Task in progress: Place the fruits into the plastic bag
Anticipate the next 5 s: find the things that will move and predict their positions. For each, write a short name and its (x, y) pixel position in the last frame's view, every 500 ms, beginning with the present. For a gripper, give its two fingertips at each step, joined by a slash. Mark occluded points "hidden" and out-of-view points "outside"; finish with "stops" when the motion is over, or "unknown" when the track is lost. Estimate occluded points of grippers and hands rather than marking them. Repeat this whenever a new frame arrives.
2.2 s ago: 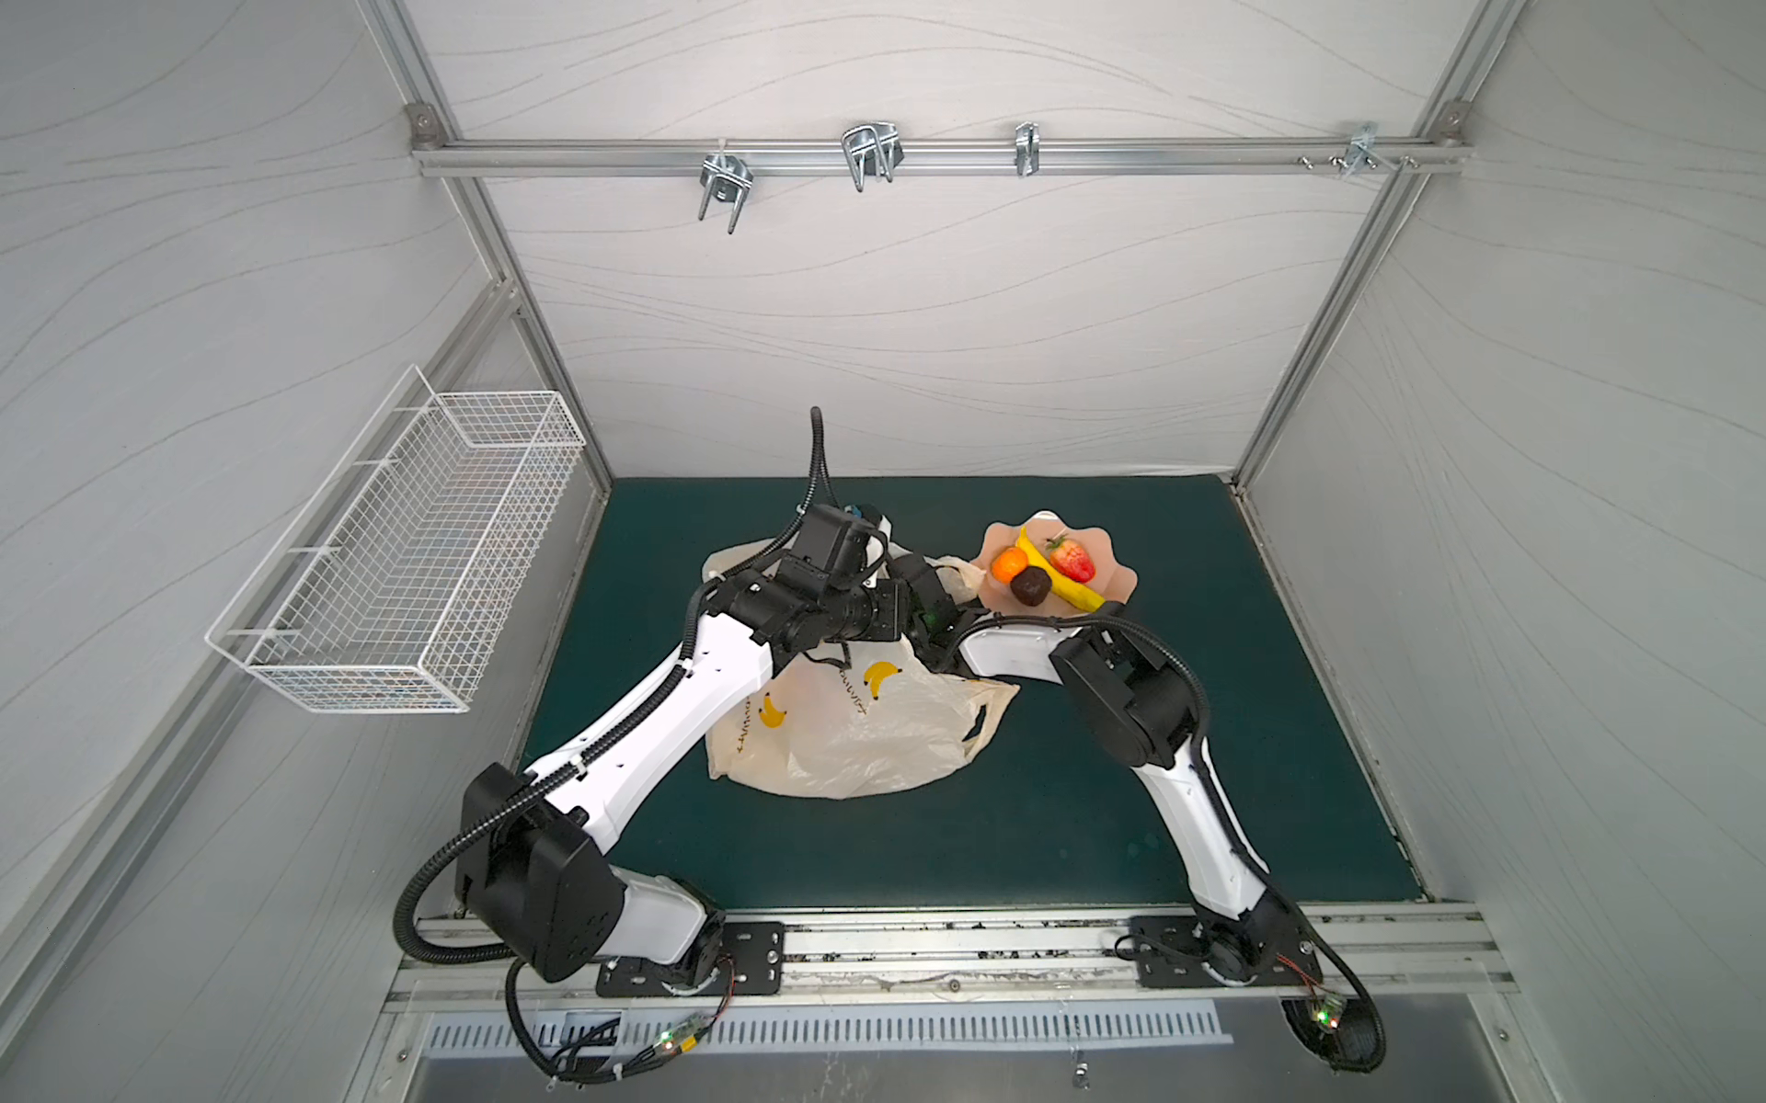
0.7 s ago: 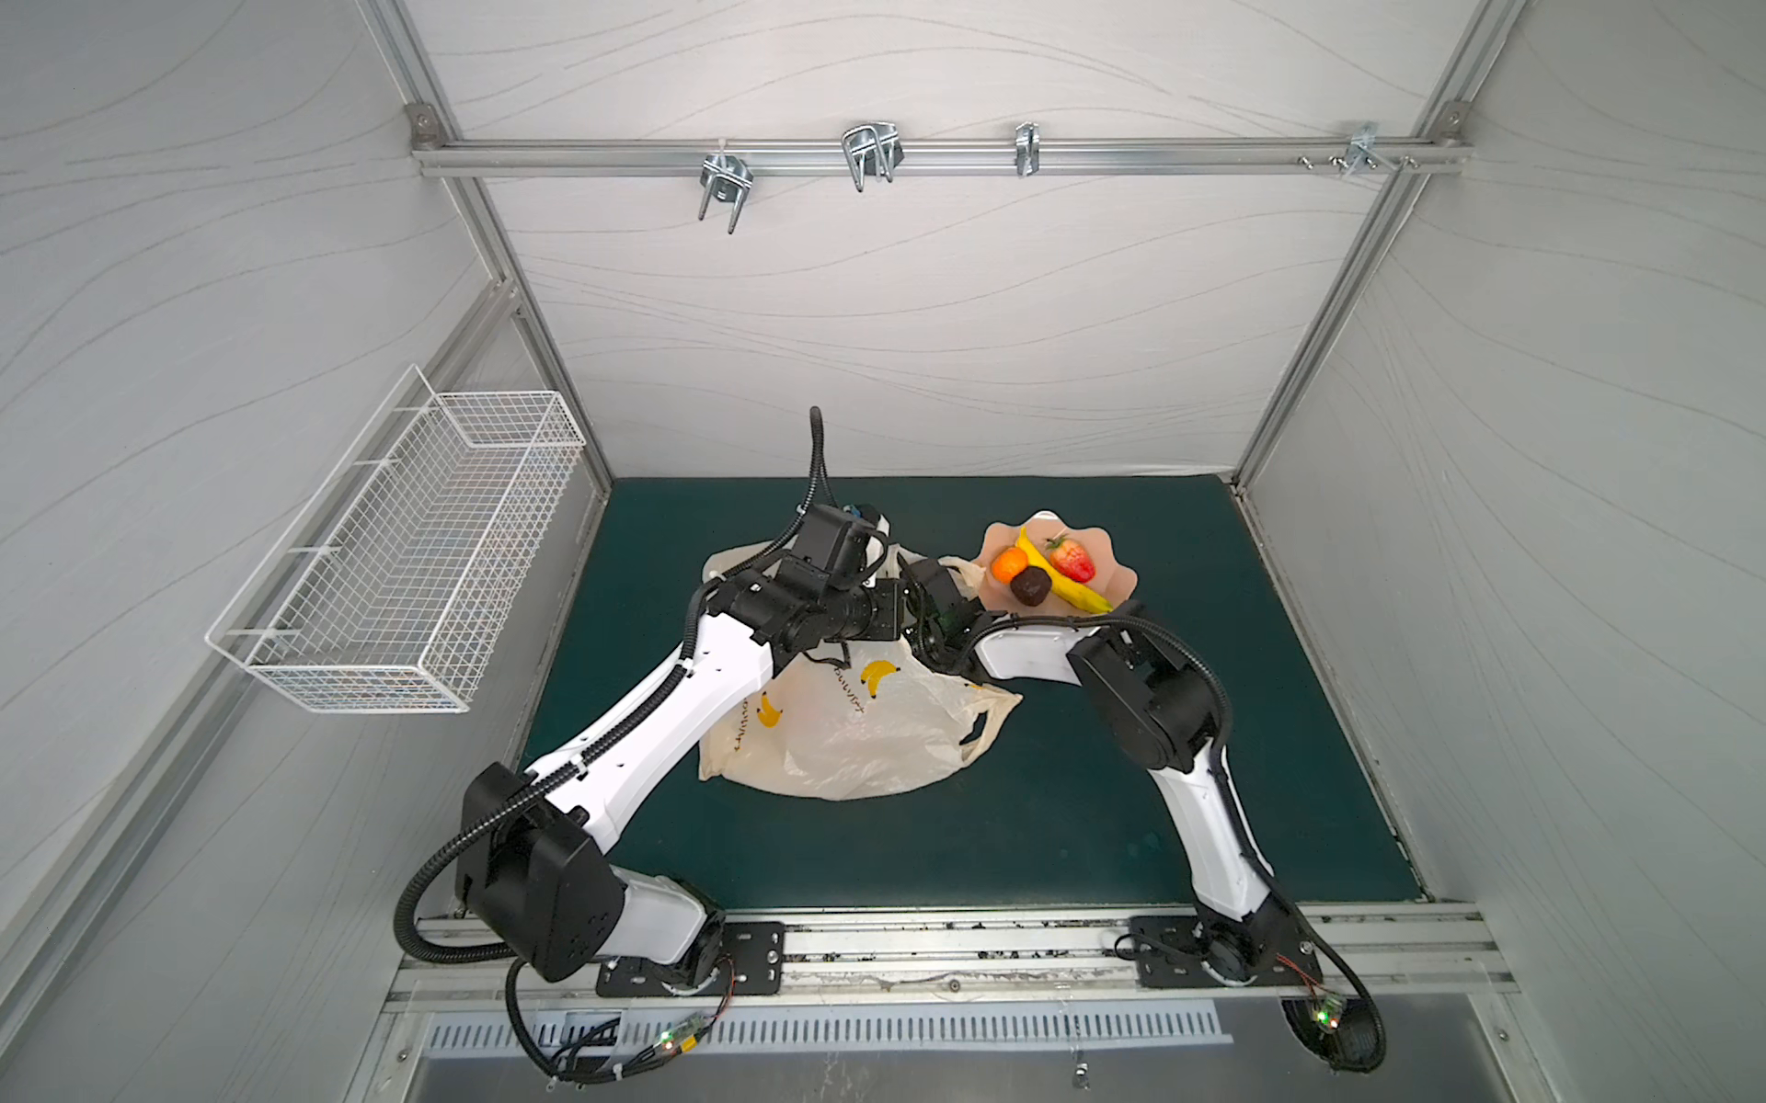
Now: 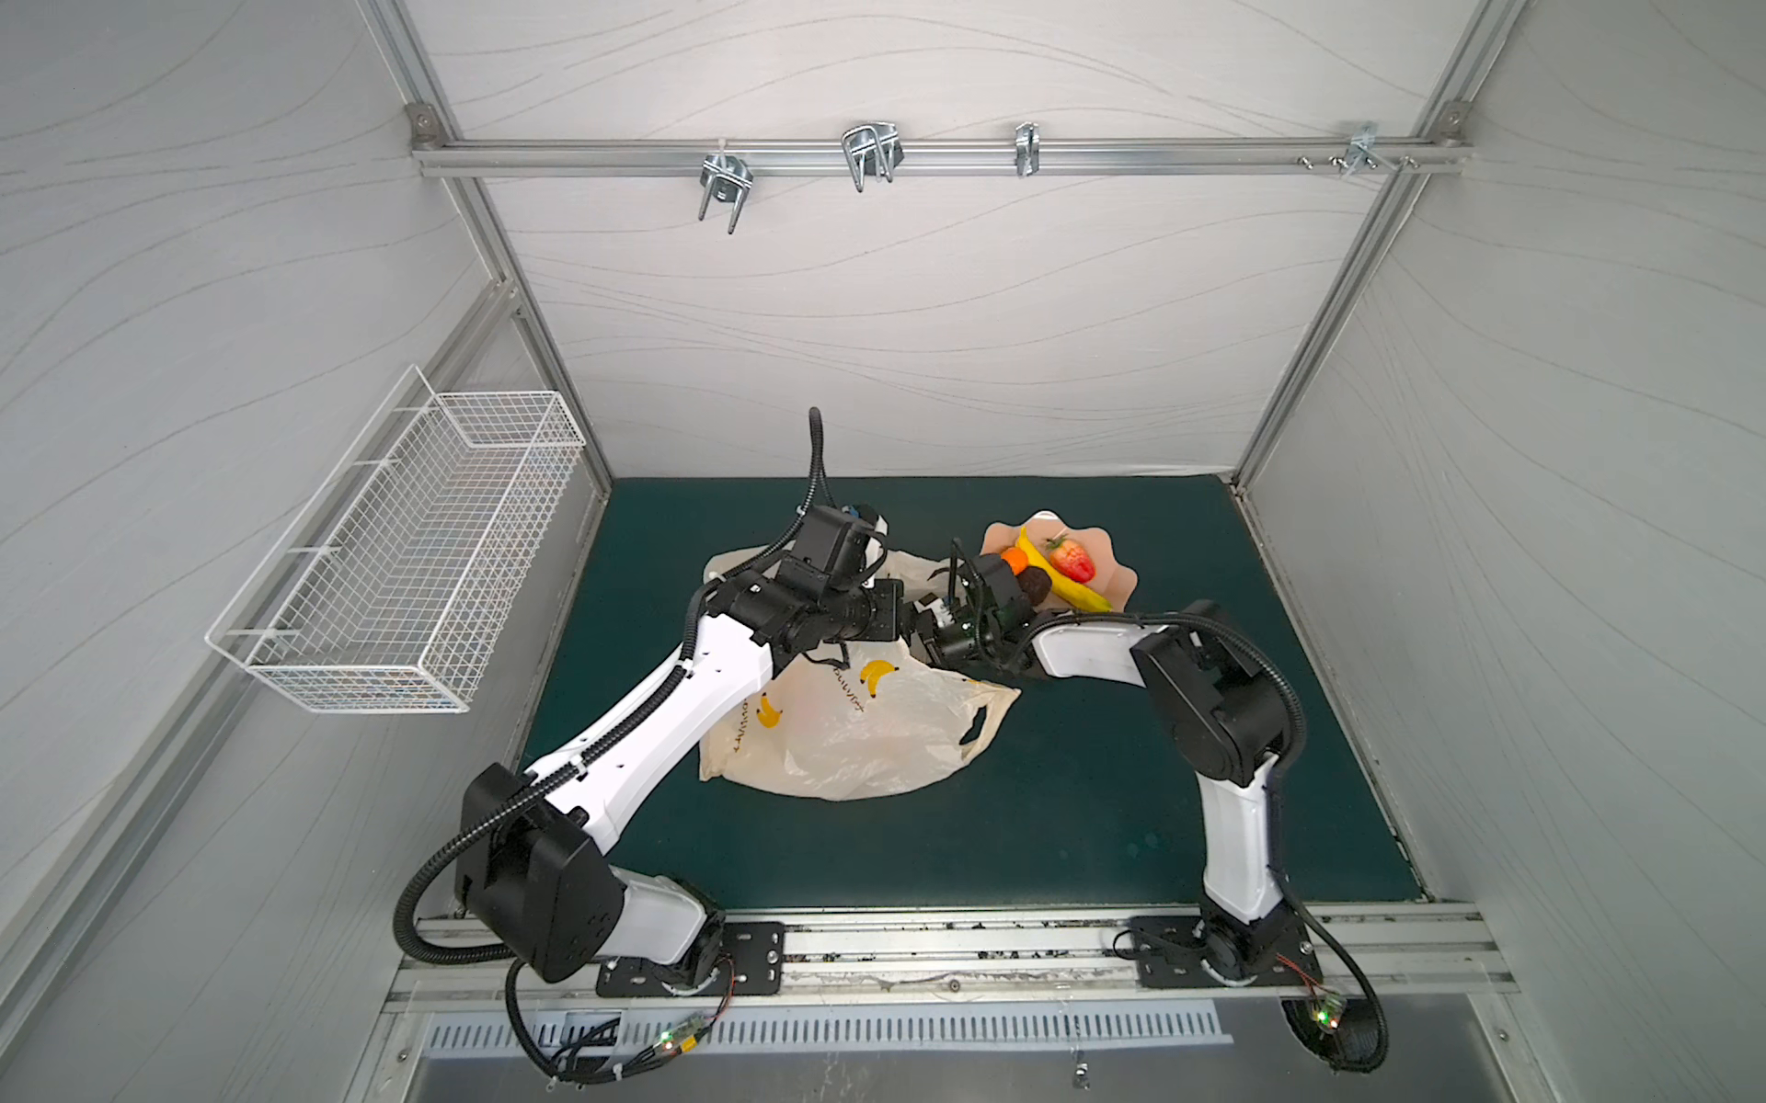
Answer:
robot's right gripper: (861, 646)/(887, 691) (887, 622)/(912, 668) (909, 598)/(936, 643) (937, 590)/(965, 634) (966, 574)/(1002, 612) (992, 581)/(1042, 602) (1019, 585)/(1074, 594) (1022, 583)/(1074, 590) (1019, 591)/(1066, 598) (1013, 588)/(1058, 595) (1007, 581)/(1051, 588)

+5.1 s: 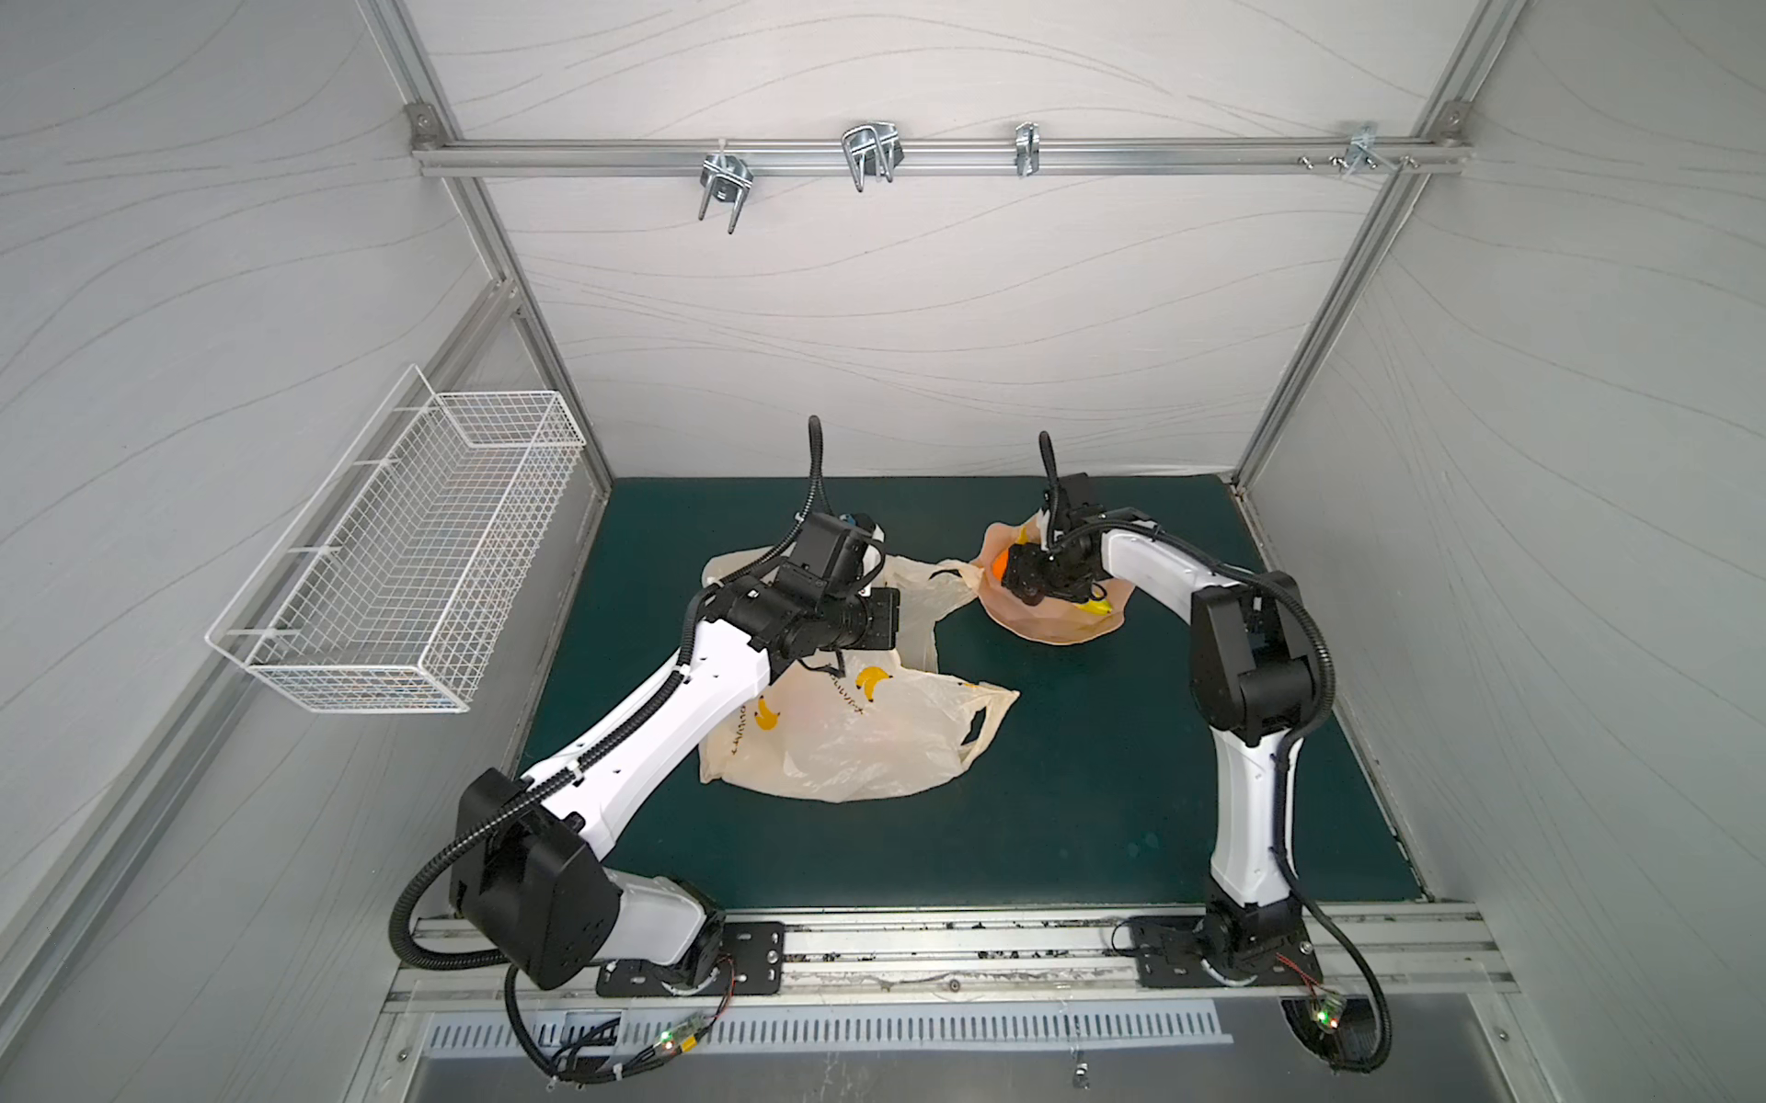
dark brown round fruit: (1029, 585) (1029, 585) (1032, 585) (1043, 592) (1050, 590) (1054, 581) (1054, 572) (1057, 585) (1054, 615) (1054, 637) (1043, 632)
robot's right gripper: (1006, 581)/(1050, 589) (1006, 588)/(1047, 596) (1018, 588)/(1049, 593) (1025, 595)/(1056, 601) (1035, 597)/(1067, 603) (1038, 578)/(1069, 586) (1038, 560)/(1065, 575) (1039, 578)/(1058, 601) (1038, 609)/(1052, 636) (1038, 625)/(1049, 653) (1026, 621)/(1038, 649)

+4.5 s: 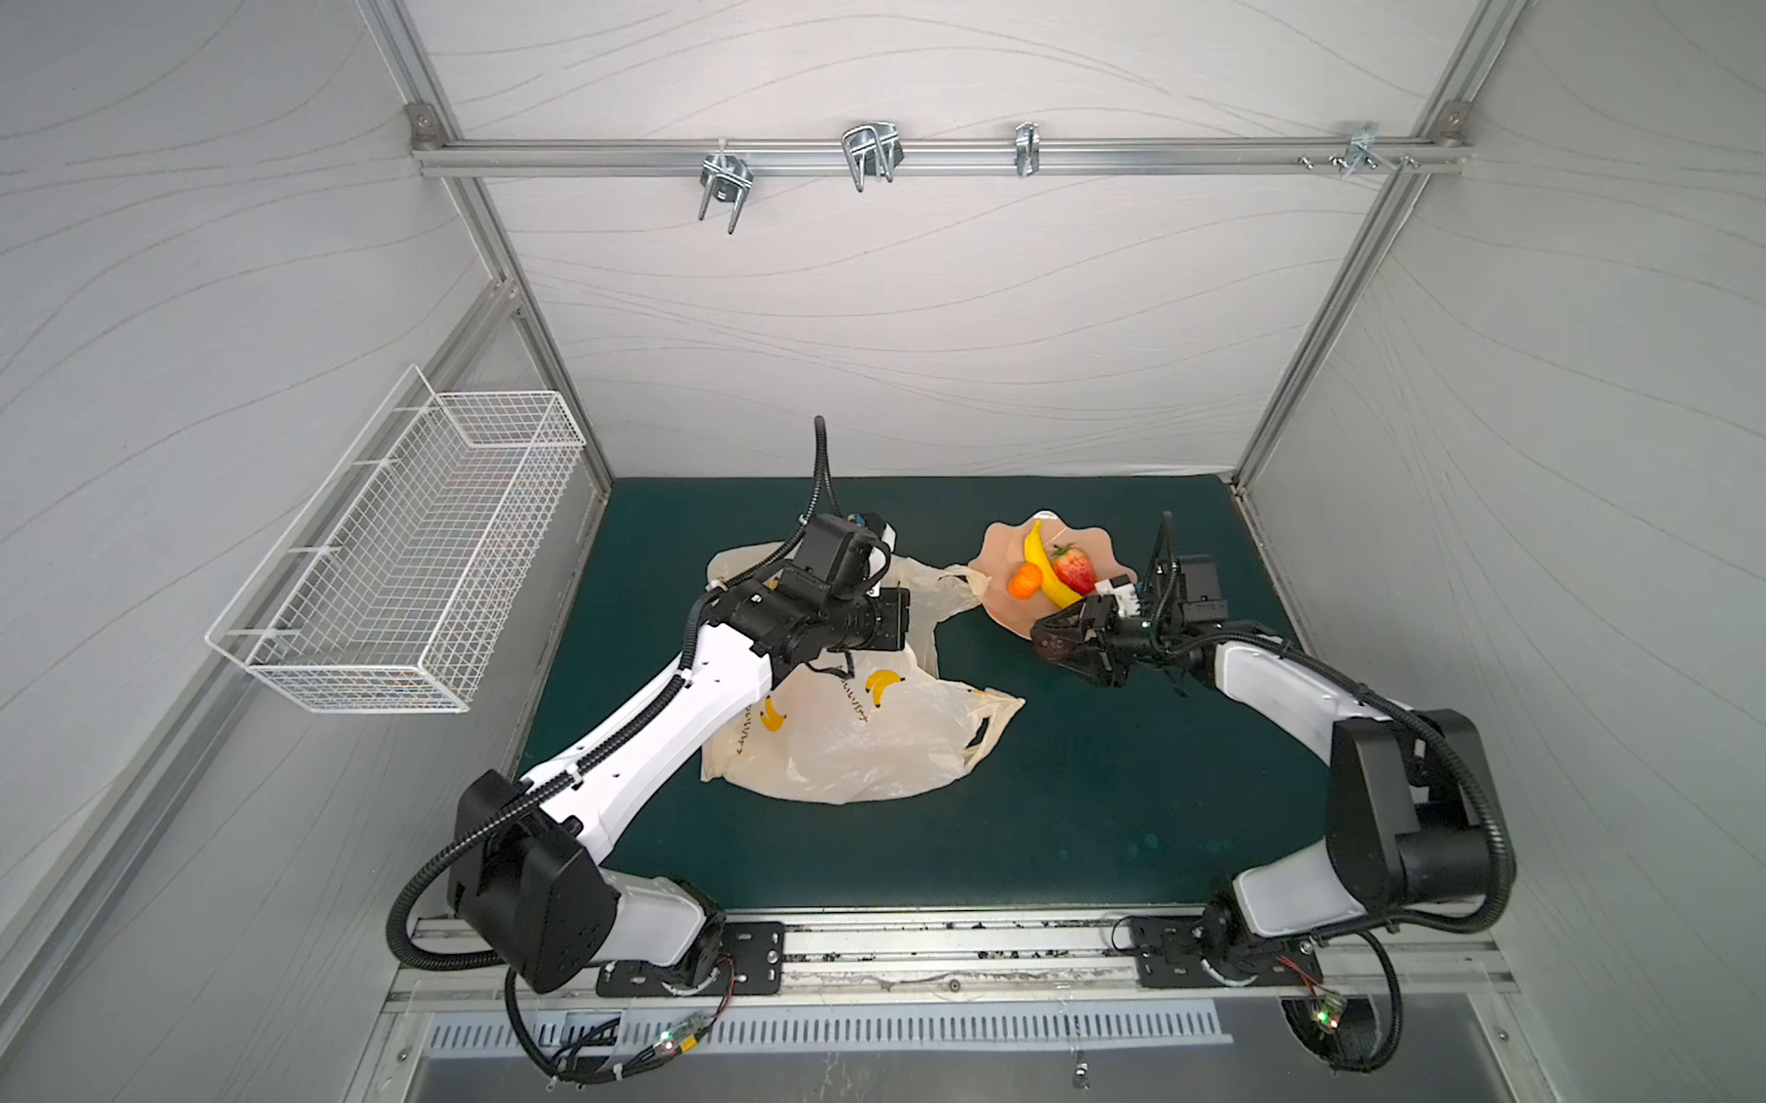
dark brown round fruit: (1054, 637) (1043, 632) (1003, 643) (947, 653) hidden hidden hidden hidden hidden hidden hidden
robot's right gripper: (1038, 625)/(1049, 653) (1027, 621)/(1038, 649) (987, 630)/(999, 658) (925, 642)/(938, 669) (864, 652)/(879, 678) (823, 663)/(839, 689) (803, 680)/(821, 706) (802, 684)/(823, 713) (799, 679)/(830, 722) (814, 669)/(846, 714) (848, 649)/(877, 695)

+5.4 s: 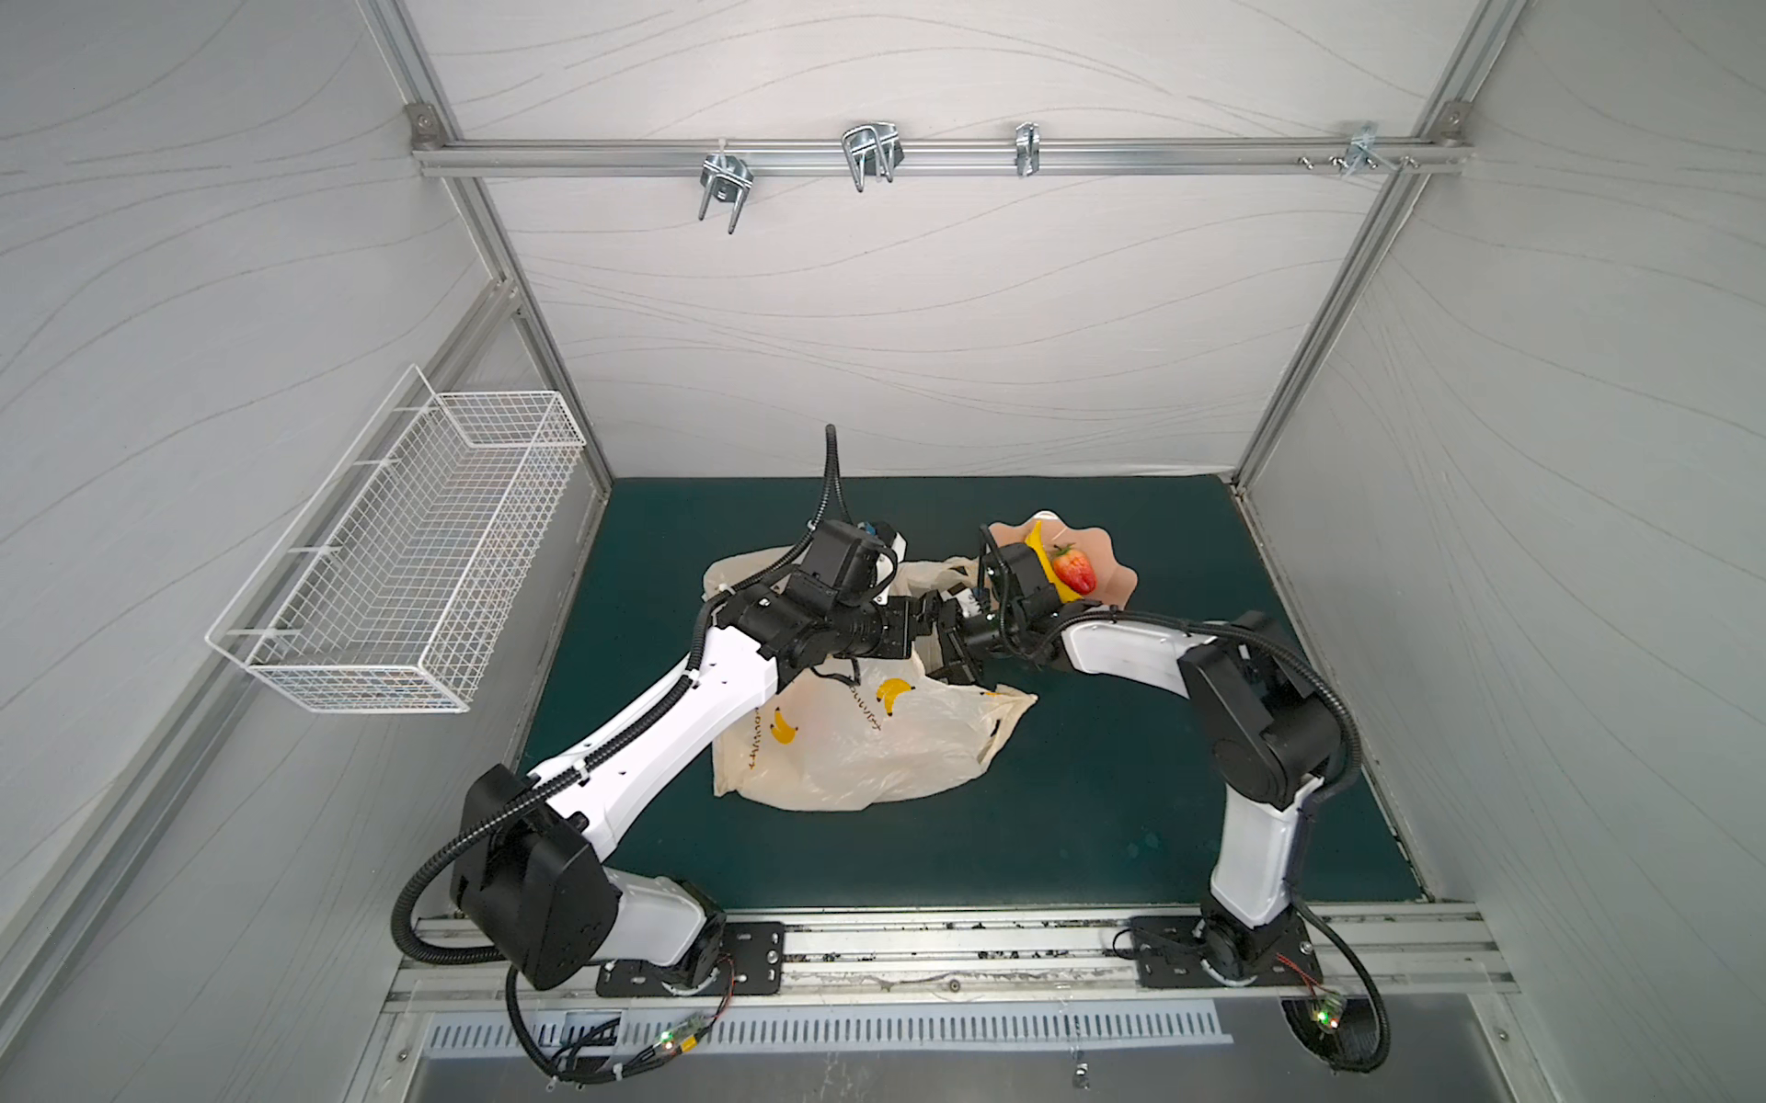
robot's right gripper: (884, 633)/(911, 681) (929, 623)/(956, 671) (966, 615)/(992, 665) (979, 618)/(1005, 666) (999, 598)/(1030, 640) (1023, 582)/(1059, 616) (1029, 580)/(1067, 612) (1023, 575)/(1060, 605) (1014, 576)/(1045, 601) stops

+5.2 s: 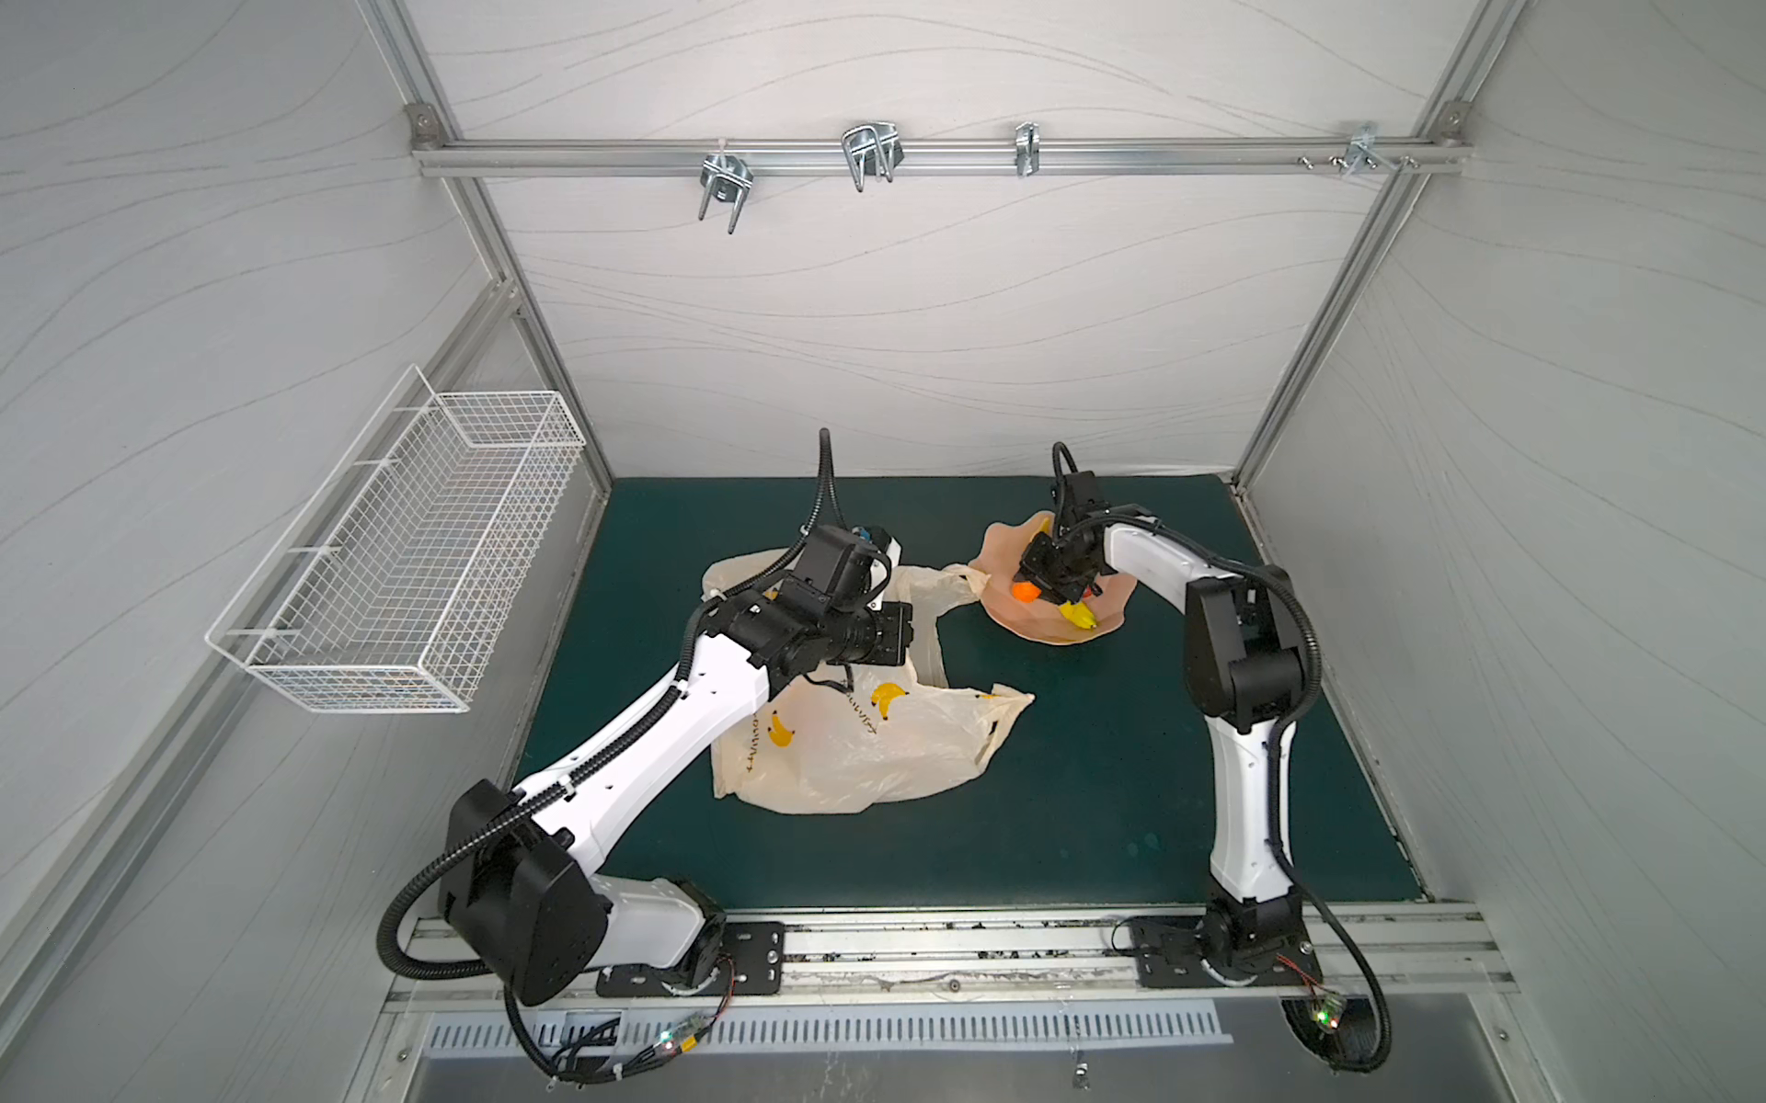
orange fruit: (1027, 585) (1027, 578) (1028, 572) (1029, 565) (1033, 599) (1036, 630) (1032, 641) (1014, 635) (985, 641) (963, 642) hidden
robot's right gripper: (1019, 578)/(1035, 591) (1019, 585)/(1036, 598) (1021, 555)/(1036, 571) (1018, 553)/(1031, 571) (1023, 585)/(1034, 604) (1030, 634)/(1039, 654) (1026, 629)/(1033, 649) (1002, 621)/(1006, 640) (985, 632)/(989, 652) (917, 642)/(925, 660) (845, 662)/(854, 680)

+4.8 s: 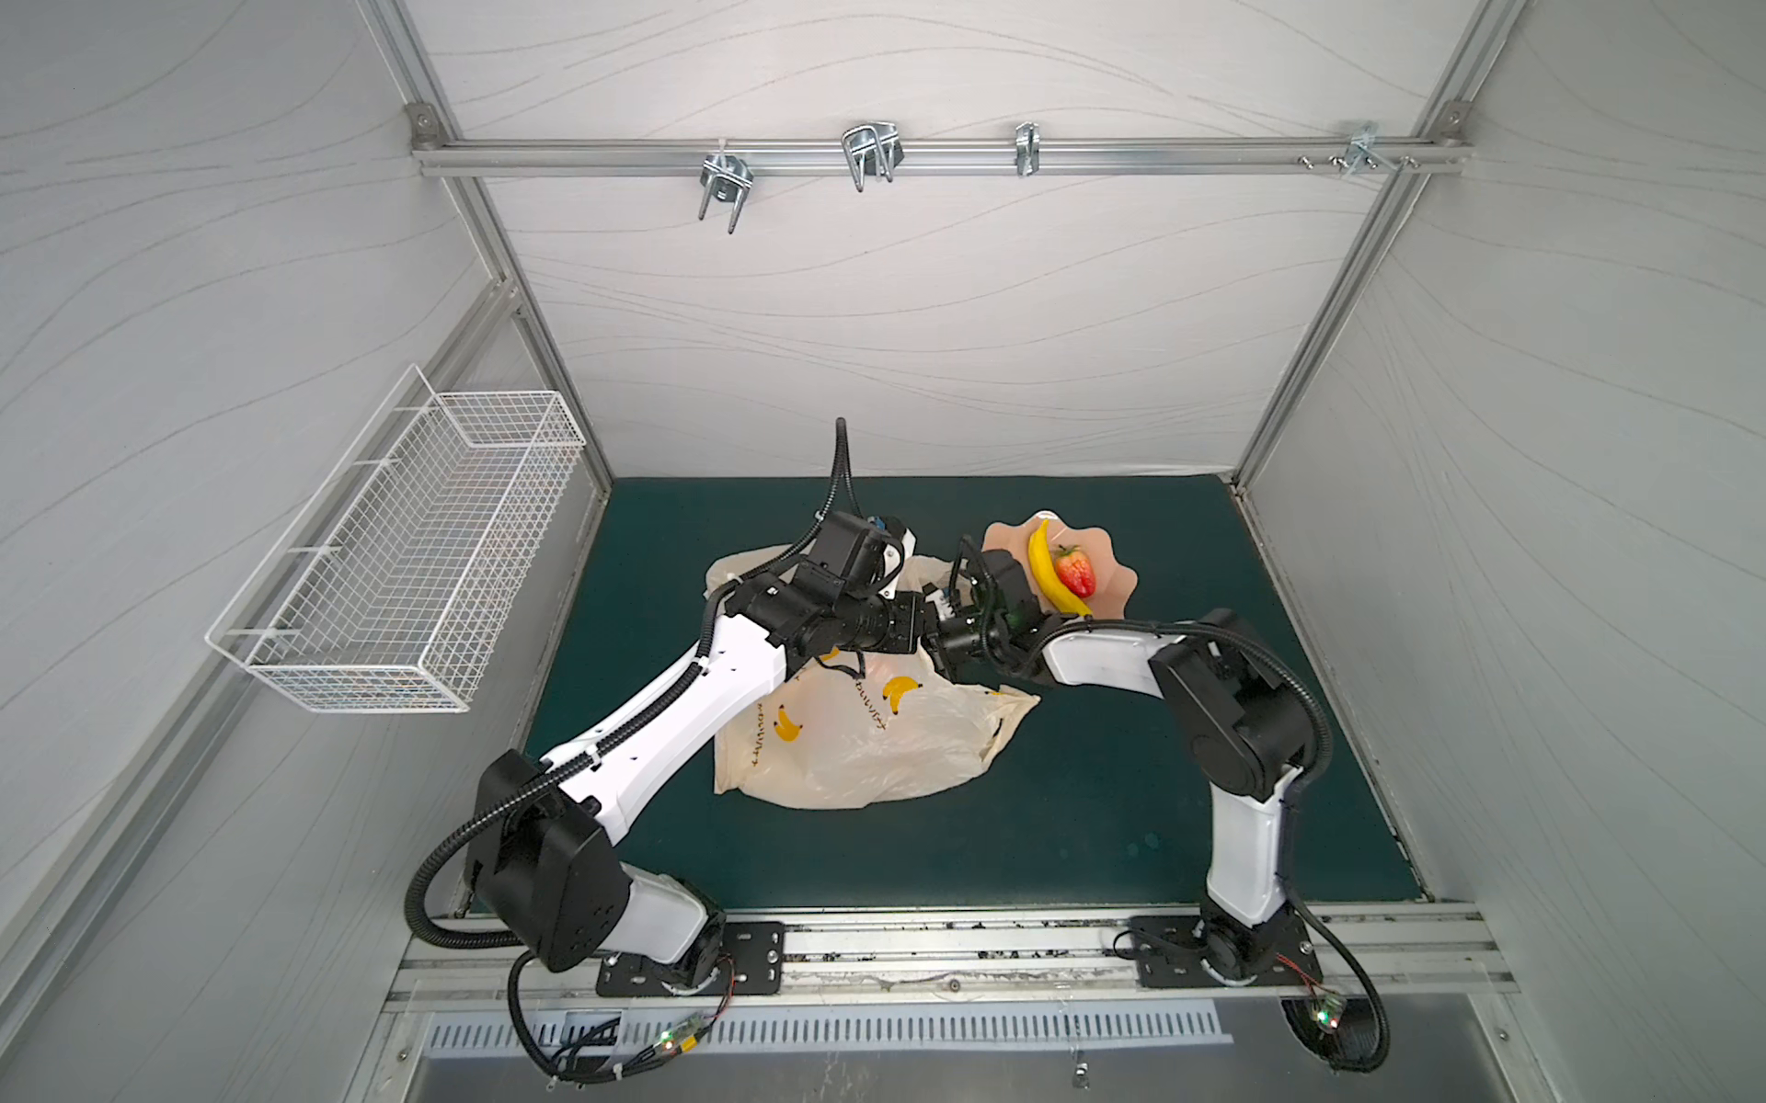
robot's right gripper: (865, 652)/(873, 670) (840, 674)/(849, 693) (812, 684)/(822, 703) (808, 694)/(826, 723) (817, 684)/(845, 729) (849, 655)/(875, 704) (882, 631)/(905, 679) (928, 621)/(948, 671) (971, 605)/(988, 656) (988, 604)/(1006, 655) (1019, 569)/(1052, 605)

